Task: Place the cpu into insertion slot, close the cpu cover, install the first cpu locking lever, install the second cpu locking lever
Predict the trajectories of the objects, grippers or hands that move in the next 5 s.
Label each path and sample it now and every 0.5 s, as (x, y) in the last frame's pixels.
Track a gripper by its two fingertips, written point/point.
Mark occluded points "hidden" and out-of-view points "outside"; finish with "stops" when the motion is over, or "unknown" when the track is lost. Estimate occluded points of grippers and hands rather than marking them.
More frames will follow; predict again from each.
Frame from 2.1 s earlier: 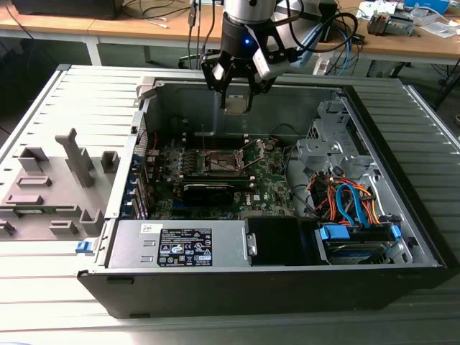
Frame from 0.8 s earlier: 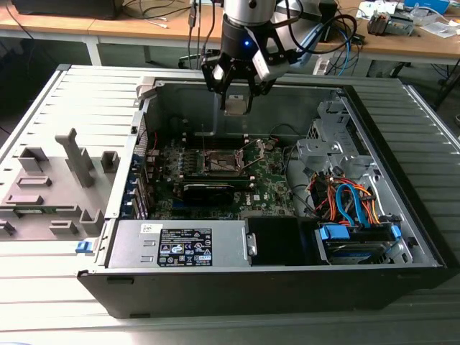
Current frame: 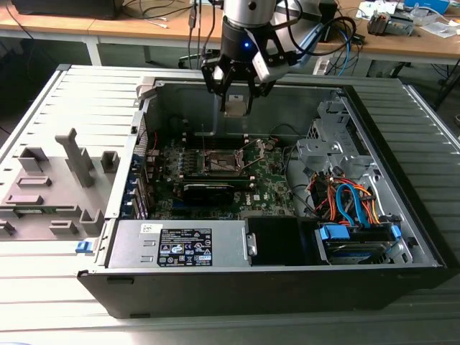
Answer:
square silver CPU: (235, 109) (235, 110) (235, 111) (235, 113) (234, 114) (234, 115) (234, 116) (234, 118) stops
gripper: (246, 111)/(224, 110) (246, 113)/(224, 112) (246, 114)/(224, 113) (245, 116)/(223, 114) (245, 117)/(223, 115) (245, 117)/(223, 116) (245, 118)/(223, 117) (245, 120)/(223, 119) stops

